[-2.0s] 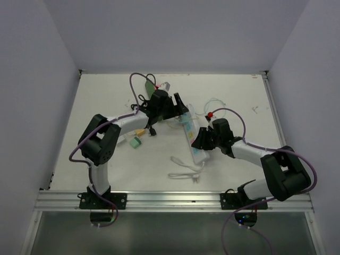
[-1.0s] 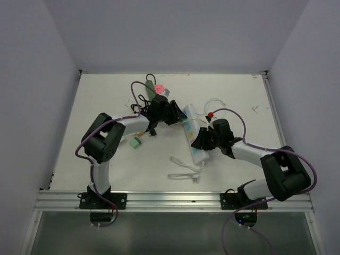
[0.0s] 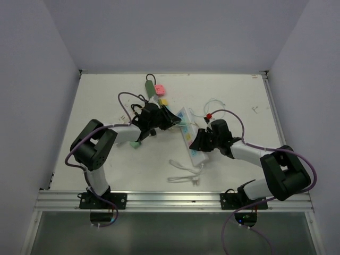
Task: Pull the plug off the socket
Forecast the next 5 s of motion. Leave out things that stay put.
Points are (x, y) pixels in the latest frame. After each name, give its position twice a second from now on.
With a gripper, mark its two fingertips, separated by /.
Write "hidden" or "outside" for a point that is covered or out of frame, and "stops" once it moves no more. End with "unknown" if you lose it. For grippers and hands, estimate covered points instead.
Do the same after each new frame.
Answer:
white power strip: (192, 136) (202, 128) (202, 128) (201, 128) (200, 129) (199, 130) (198, 130) (200, 129) (203, 127) (204, 126) (208, 124)
teal charger with cable: (180, 121) (196, 112) (196, 112) (193, 112) (192, 113) (190, 114) (188, 115) (185, 116) (181, 118) (146, 140) (127, 143)
green charger: (135, 142) (135, 142) hidden (135, 142) (135, 142) (135, 142) (135, 142) (135, 142) (135, 142) hidden (130, 136)
robot's left gripper: (177, 122)/(181, 119) (179, 119)/(179, 119) (176, 136)/(181, 135) (170, 118)/(183, 117) (177, 111)/(189, 107) (186, 118)/(195, 114) (187, 118)/(191, 116) (182, 119)/(185, 117) (179, 120)/(182, 118) (142, 140)/(146, 137) (124, 145)/(128, 142)
robot's right gripper: (191, 147)/(196, 147) (198, 139)/(203, 140) (198, 139)/(202, 140) (197, 140)/(202, 141) (197, 140)/(201, 141) (195, 141)/(200, 142) (194, 142)/(199, 143) (192, 143)/(197, 144) (198, 138)/(203, 140) (200, 136)/(204, 138) (202, 133)/(206, 135)

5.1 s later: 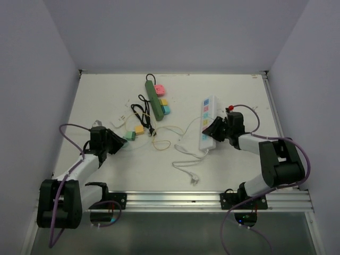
white power strip: (208, 123) (214, 122) (218, 121) (220, 121) (220, 122) (220, 123) (219, 122) (215, 120) stops
teal charger with cable: (124, 143) (122, 139) (122, 136) stops
robot's left gripper: (122, 144)/(125, 141) (105, 136)/(107, 131) (107, 133)/(113, 125) (103, 126)/(115, 117) (104, 126)/(119, 119) (105, 126)/(119, 119) (105, 127)/(119, 120) (105, 127)/(119, 120) (104, 127)/(118, 120) (101, 127)/(115, 120) (98, 128)/(113, 120)
robot's right gripper: (204, 132)/(208, 134) (214, 126)/(218, 129) (212, 126)/(222, 135) (213, 119)/(228, 127) (216, 117)/(231, 125) (217, 121)/(228, 129) (222, 119)/(222, 119) (215, 105)/(215, 105) (196, 97)/(196, 97) (139, 141)/(140, 140) (136, 155)/(145, 143)

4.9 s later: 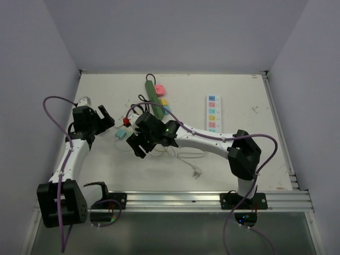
green power strip: (155, 100) (155, 100) (155, 100) (155, 100) (155, 100) (155, 103) (156, 109) (158, 116) (160, 120) (163, 123) (163, 125)
pink plug: (159, 90) (159, 90) (159, 90) hidden hidden hidden hidden (166, 104) (170, 107) (173, 111) (174, 113)
yellow plug: (164, 102) (164, 102) (164, 102) (164, 102) (164, 102) (164, 104) (165, 111) (166, 118) (168, 123) (169, 127) (170, 130)
blue plug: (166, 109) (166, 109) (166, 109) (166, 109) (166, 109) (166, 112) (166, 119) (166, 126) (167, 131) (168, 136) (168, 139)
robot's left gripper: (99, 128)/(113, 120) (105, 119)/(120, 112) (137, 101)/(153, 96) (153, 90)/(167, 88) (145, 94)/(157, 93) (147, 96)/(159, 95) (151, 99)/(156, 99) (157, 114)/(162, 113) (162, 120)/(167, 120) (164, 121)/(168, 121) (164, 123)/(168, 123)
robot's right gripper: (136, 154)/(144, 144) (144, 155)/(155, 139) (185, 138)/(202, 132) (191, 143)/(209, 139) (192, 144)/(209, 140) (191, 145)/(208, 142) (190, 146)/(207, 143) (185, 140)/(201, 138) (180, 124)/(193, 128) (171, 116)/(182, 122) (170, 113)/(176, 116)

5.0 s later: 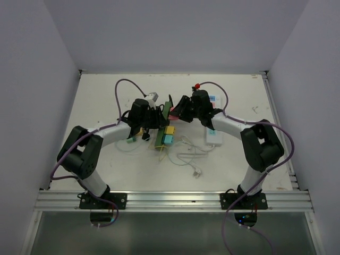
green power strip: (163, 125) (163, 127) (165, 130) (163, 128) (147, 123) (150, 119) (153, 119) (155, 119) (156, 117) (152, 114) (145, 112)
pink plug: (174, 113) (174, 114) (176, 117) (178, 116) (181, 116) (183, 129) stops
yellow plug: (169, 130) (169, 132) (170, 134) (167, 132) (154, 124) (157, 122) (159, 123) (161, 124) (161, 123) (166, 120) (175, 117)
blue plug: (168, 139) (168, 141) (167, 143) (166, 141) (155, 132) (158, 131) (159, 133) (160, 133) (161, 132) (158, 130) (152, 126)
robot's left gripper: (164, 123)/(168, 123) (162, 124)/(167, 124) (163, 126)/(167, 126) (164, 125)/(168, 124) (144, 121)/(148, 119) (149, 116)/(154, 115) (152, 116)/(156, 115) (153, 116)/(158, 116) (154, 114)/(159, 114) (155, 113)/(159, 112) (158, 113)/(163, 113)
robot's right gripper: (170, 113)/(176, 116) (172, 116)/(173, 117) (174, 119)/(176, 120) (176, 118)/(178, 119) (179, 116)/(181, 117) (180, 130)/(181, 131) (181, 123)/(193, 128) (162, 126)/(173, 128) (159, 123)/(165, 125) (163, 123)/(166, 124) (169, 124)/(171, 124)

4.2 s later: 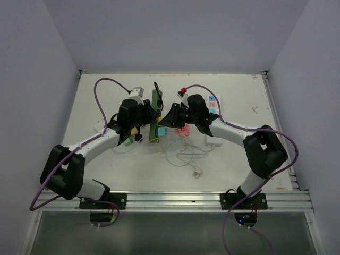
green power strip: (156, 116) (149, 113) (142, 111) (135, 108) (140, 104) (144, 104) (147, 104) (148, 103) (149, 103) (152, 104) (157, 104)
yellow plug: (161, 122) (170, 119) (179, 116) (188, 113) (183, 124) (180, 131) (178, 138) stops
blue plug: (161, 131) (156, 128) (150, 125) (144, 122) (150, 120) (153, 121) (156, 121) (157, 120) (158, 120) (161, 121) (167, 119)
robot's left gripper: (154, 114)/(158, 113) (157, 112)/(162, 112) (160, 108)/(165, 108) (130, 104)/(136, 103) (136, 102)/(142, 101) (144, 102)/(149, 102) (145, 102)/(150, 102) (145, 102)/(151, 102) (147, 100)/(152, 100) (148, 101)/(153, 101) (151, 102)/(157, 102)
robot's right gripper: (160, 124)/(162, 125) (166, 123)/(169, 124) (172, 120)/(175, 120) (188, 114)/(191, 115) (183, 124)/(185, 126) (175, 132)/(179, 134) (178, 124)/(190, 126) (160, 120)/(172, 119) (153, 123)/(157, 123) (157, 124)/(160, 124) (164, 124)/(168, 123)

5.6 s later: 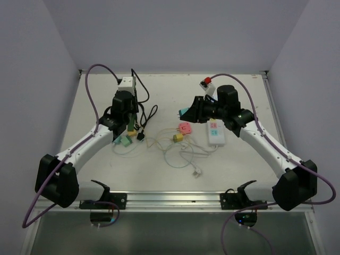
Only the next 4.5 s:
green power strip: (131, 105) (139, 101) (150, 106) (164, 96) (186, 107) (200, 117) (203, 118) stops
blue plug: (184, 113) (179, 129) (172, 136) (164, 141) stops
robot's left gripper: (129, 100)/(135, 100) (136, 98)/(142, 98) (148, 102)/(153, 103) (160, 94)/(165, 94) (184, 98)/(188, 97) (198, 114)/(203, 112) (186, 103)/(200, 100) (157, 89)/(176, 89) (92, 99)/(115, 94) (61, 114)/(84, 104)
robot's right gripper: (182, 118)/(185, 117) (176, 132)/(179, 132) (170, 140)/(179, 142) (185, 129)/(199, 128) (198, 127)/(214, 126) (201, 131)/(218, 130) (214, 126)/(233, 126) (236, 119)/(258, 122) (254, 123)/(277, 127) (262, 127)/(286, 131)

